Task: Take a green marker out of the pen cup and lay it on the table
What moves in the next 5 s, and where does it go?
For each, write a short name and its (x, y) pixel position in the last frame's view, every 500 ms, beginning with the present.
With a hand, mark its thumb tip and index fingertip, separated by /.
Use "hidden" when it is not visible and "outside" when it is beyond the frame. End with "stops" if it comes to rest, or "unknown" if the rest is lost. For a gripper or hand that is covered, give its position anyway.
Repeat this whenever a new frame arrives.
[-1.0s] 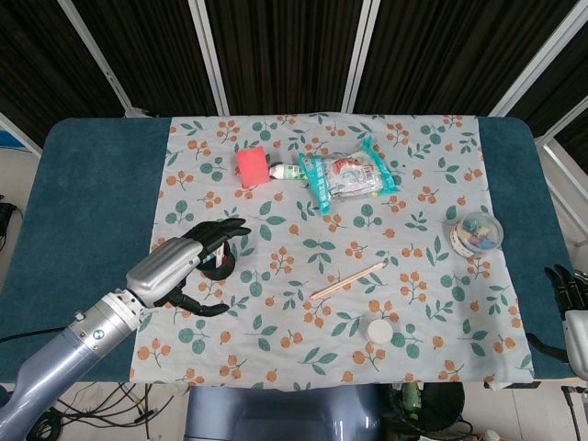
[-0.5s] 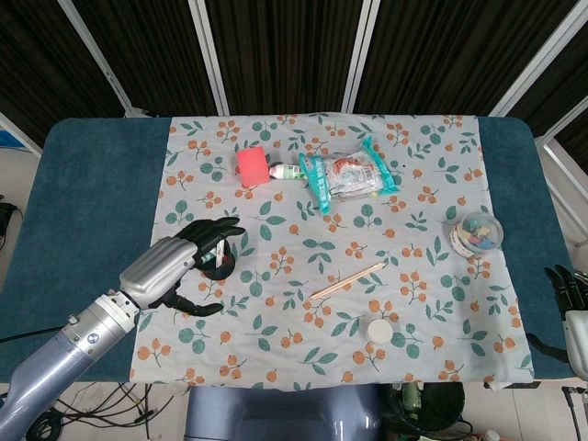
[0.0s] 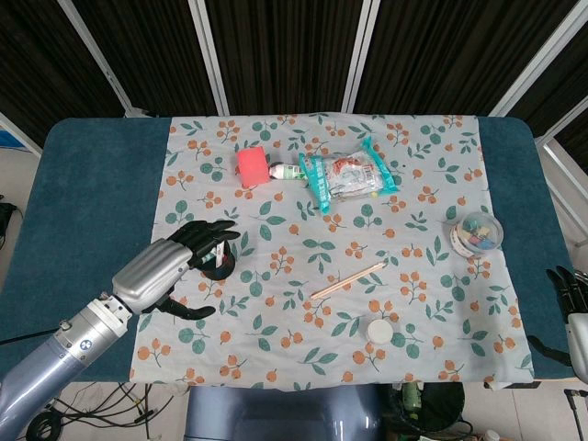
left robot hand: (215, 310)/(240, 235) (186, 298)/(213, 230) (144, 294)/(169, 237) (144, 285)/(166, 240) (158, 281)/(176, 245) (173, 277)/(187, 248) (184, 277)/(194, 251) (192, 275)/(199, 252) (194, 274)/(201, 254) (196, 272)/(201, 256) (198, 269)/(200, 258)

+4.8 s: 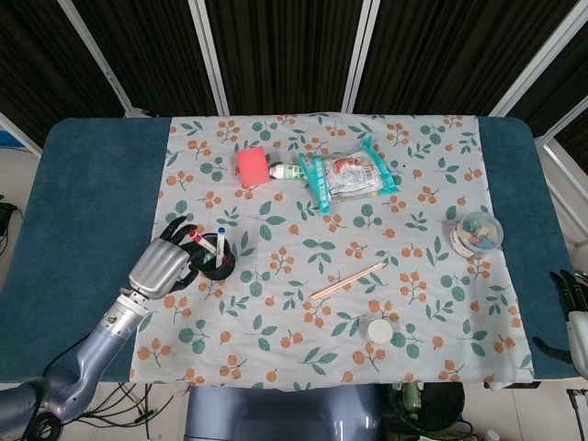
green marker with black cap: (206, 258) (207, 258) (207, 256) (201, 241) (164, 229) (141, 222) (168, 227) (173, 238) (171, 263) stops
left robot hand: (198, 270)/(200, 257) (198, 266)/(198, 259) (199, 263)/(200, 255) (195, 251)/(195, 243) (156, 239)/(154, 232) (132, 231)/(129, 225) (165, 236)/(162, 230) (169, 244)/(167, 239) (169, 262)/(187, 222) (145, 254)/(164, 198) (53, 285)/(45, 212)

